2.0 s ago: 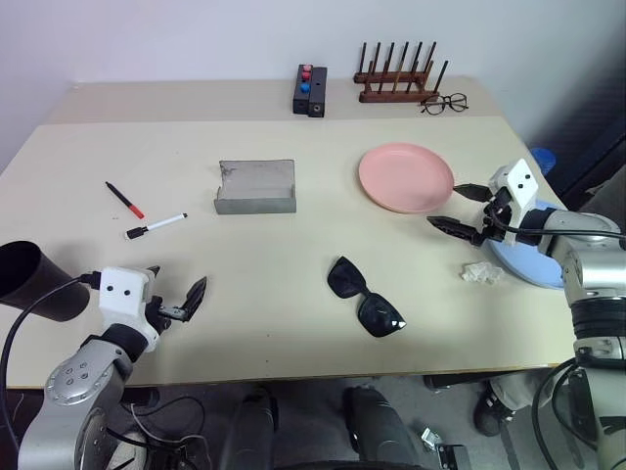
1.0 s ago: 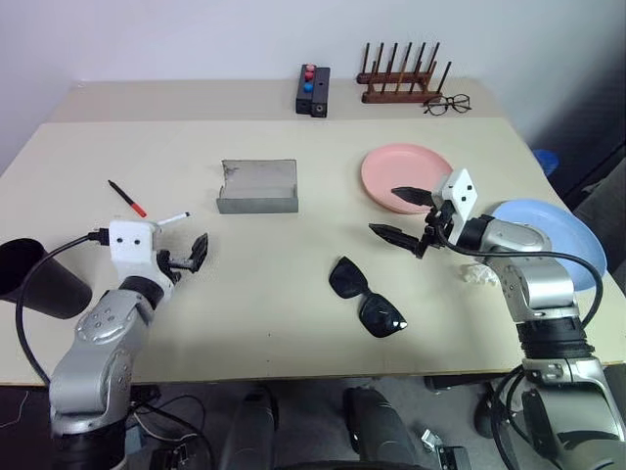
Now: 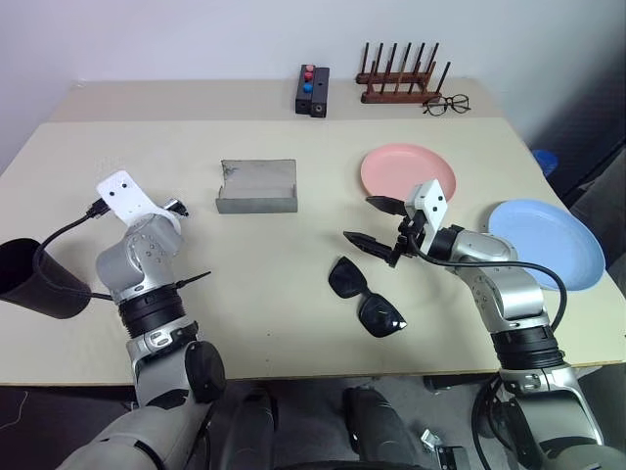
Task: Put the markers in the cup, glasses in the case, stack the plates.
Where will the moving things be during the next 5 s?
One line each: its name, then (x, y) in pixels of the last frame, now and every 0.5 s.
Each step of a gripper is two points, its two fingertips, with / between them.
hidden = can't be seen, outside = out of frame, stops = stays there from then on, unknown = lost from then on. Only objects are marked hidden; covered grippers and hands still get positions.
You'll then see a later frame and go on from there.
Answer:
left gripper: (135, 225)/(177, 202) (139, 230)/(178, 204) (142, 233)/(177, 208) (145, 236)/(175, 211) (147, 234)/(179, 210) (149, 235)/(175, 212) (153, 232)/(167, 217) (154, 229)/(161, 221) (116, 181)/(123, 176) (53, 136)/(59, 132) (0, 212)/(2, 208)
right gripper: (365, 199)/(342, 232) (366, 199)/(343, 232) (366, 200)/(344, 233) (368, 201)/(345, 234) (368, 201)/(345, 233) (369, 202)/(346, 234) (369, 202)/(346, 234) (369, 202)/(346, 234) (368, 201)/(345, 233) (359, 199)/(337, 233) (325, 196)/(311, 240)

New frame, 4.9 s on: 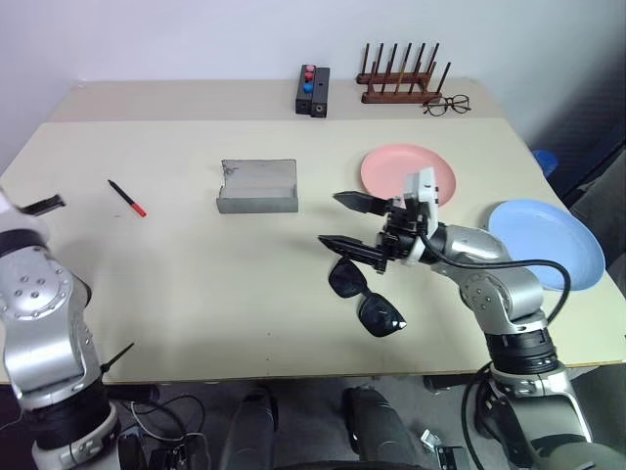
black marker with red cap: (126, 199) (126, 199) (126, 199) (126, 199) (126, 199) (126, 199) hidden hidden hidden (64, 86) hidden
left gripper: (0, 201)/(0, 196) (2, 259)/(10, 256) (0, 276)/(36, 252) (7, 255)/(53, 225) (15, 226)/(68, 192) (23, 196)/(82, 159) (82, 209)/(129, 185) (111, 209)/(143, 194) (118, 188)/(126, 183) (68, 137)/(74, 133) (0, 207)/(0, 204)
right gripper: (333, 195)/(318, 237) (296, 202)/(286, 251) (297, 204)/(286, 253) (297, 205)/(286, 254) (295, 206)/(285, 255) (294, 207)/(285, 256) (296, 207)/(285, 256) (297, 208)/(286, 256) (298, 207)/(286, 255) (298, 208)/(288, 255) (293, 212)/(284, 261)

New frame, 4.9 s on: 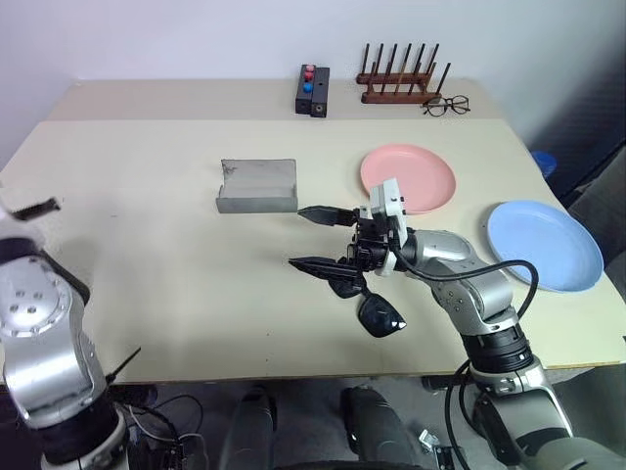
black cup: (38, 278) (38, 278) (38, 278) (38, 278) (38, 278) (38, 278) (36, 280) (33, 282) stops
left gripper: (0, 197)/(0, 193) (0, 250)/(0, 246) (0, 272)/(0, 268) (0, 275)/(11, 262) (0, 284)/(28, 257) (0, 271)/(22, 244) (3, 207)/(56, 188) (47, 183)/(111, 181) (66, 195)/(124, 204) (87, 202)/(144, 214) (109, 211)/(164, 223)
right gripper: (296, 211)/(288, 259) (278, 214)/(271, 266) (269, 215)/(263, 269) (267, 215)/(262, 270) (267, 215)/(261, 269) (266, 216)/(261, 270) (265, 218)/(260, 272) (263, 218)/(257, 272) (263, 217)/(257, 271) (266, 220)/(259, 273) (266, 222)/(260, 275)

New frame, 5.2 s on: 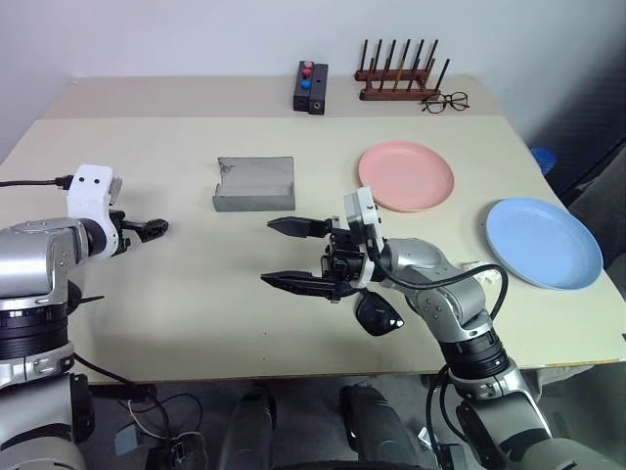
left gripper: (111, 214)/(167, 226) (95, 225)/(144, 224) (78, 236)/(121, 221) (66, 245)/(106, 222) (58, 247)/(96, 223) (46, 249)/(82, 224) (44, 248)/(78, 223) (51, 249)/(87, 226) (57, 248)/(94, 225) (51, 249)/(88, 225) (45, 251)/(80, 226)

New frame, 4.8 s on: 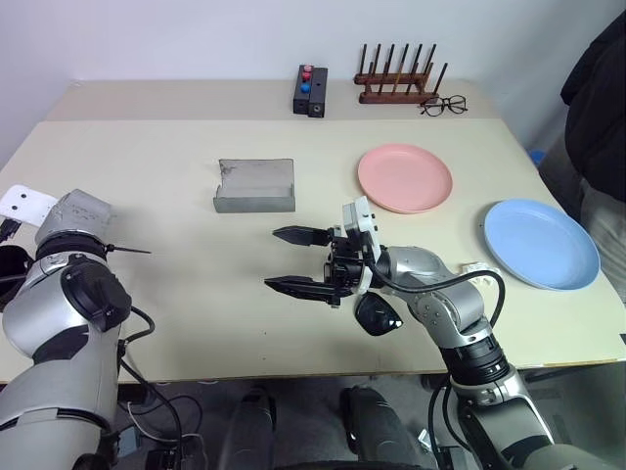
black cup: (27, 283) (22, 289) (22, 290) (22, 291) (20, 295) (21, 299) (24, 298) (27, 295) (19, 302) stops
left gripper: (48, 250)/(84, 225) (41, 253)/(73, 228) (41, 253)/(73, 228) (41, 253)/(73, 228) (53, 238)/(86, 218) (127, 160)/(166, 161) (179, 201)/(212, 212) (192, 247)/(223, 260) (133, 196)/(178, 225) outside outside
right gripper: (272, 232)/(264, 280) (272, 231)/(264, 279) (272, 232)/(264, 279) (272, 233)/(264, 279) (273, 232)/(264, 278) (276, 229)/(265, 274) (298, 215)/(285, 257) (317, 211)/(303, 250) (322, 213)/(307, 251) (316, 217)/(301, 255) (308, 225)/(294, 263)

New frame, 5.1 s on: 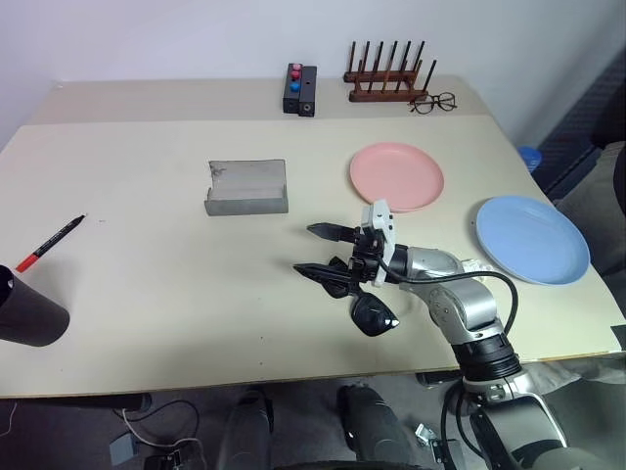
white marker with black cap: hidden hidden hidden (34, 301) hidden hidden hidden hidden hidden hidden (104, 210)
black cup: (18, 305) (13, 309) (16, 305) (21, 302) (15, 306) (14, 306) (16, 292) (19, 267) (23, 242) (60, 219) (81, 214)
left gripper: outside outside outside outside outside outside outside outside outside (40, 214)/(44, 226) (68, 188)/(70, 198)

